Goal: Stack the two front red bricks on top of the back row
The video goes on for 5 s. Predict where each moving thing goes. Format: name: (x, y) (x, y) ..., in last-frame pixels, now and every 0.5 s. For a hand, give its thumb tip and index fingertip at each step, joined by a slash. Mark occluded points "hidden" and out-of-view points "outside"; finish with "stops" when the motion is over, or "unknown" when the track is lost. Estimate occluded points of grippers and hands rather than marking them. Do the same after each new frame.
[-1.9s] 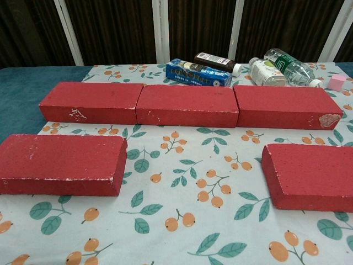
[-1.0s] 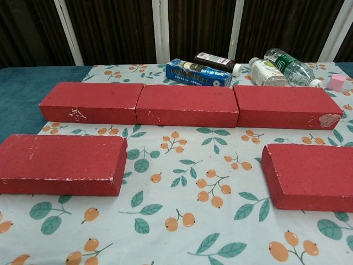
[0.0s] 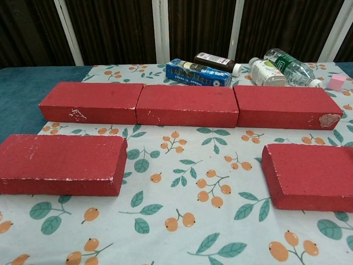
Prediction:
red brick: (334, 177) (334, 177) (334, 177) (333, 175) (334, 175) (337, 162) (322, 95) (268, 57) (239, 71) (232, 82) (232, 86)
right robot hand: outside outside (349, 200)/(314, 136) (341, 202)/(303, 139) (340, 205)/(302, 141) (343, 191)/(305, 129) (327, 118)/(298, 63) (263, 72)/(245, 31) (232, 84)/(216, 49) (226, 96)/(209, 61) (226, 100)/(210, 66)

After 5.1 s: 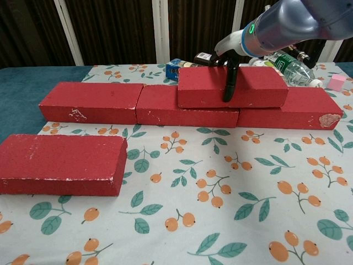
right robot hand: (226, 100)/(210, 67) (227, 103)/(211, 69) (227, 103)/(211, 69) (228, 103)/(211, 67) (229, 102)/(211, 66) (229, 92)/(213, 57) (255, 76)/(235, 34) (297, 68)/(273, 10) outside outside outside

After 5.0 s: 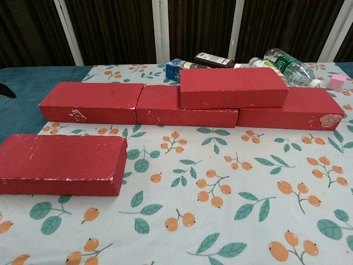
red brick with chipped edges: (54, 165) (54, 165) (54, 165) (54, 165) (57, 154) (70, 124) (89, 86) (107, 75) (116, 82) (124, 85) (132, 87)
left robot hand: (0, 152)/(14, 97) (13, 176)/(60, 121) (27, 184)/(72, 131) (37, 186)/(82, 134) (45, 175)/(87, 124) (60, 141)/(95, 98) (81, 97)/(108, 63) (99, 84)/(124, 54) (108, 90)/(135, 63) (115, 94)/(142, 67) (122, 96)/(150, 68)

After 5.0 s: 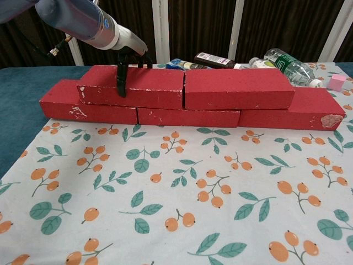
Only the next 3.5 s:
left robot hand: (122, 96)/(150, 68) (128, 97)/(153, 69) (128, 96)/(154, 68) (129, 96)/(154, 68) (128, 97)/(154, 67) (127, 97)/(153, 66) (119, 81)/(146, 49) (70, 70)/(106, 26)

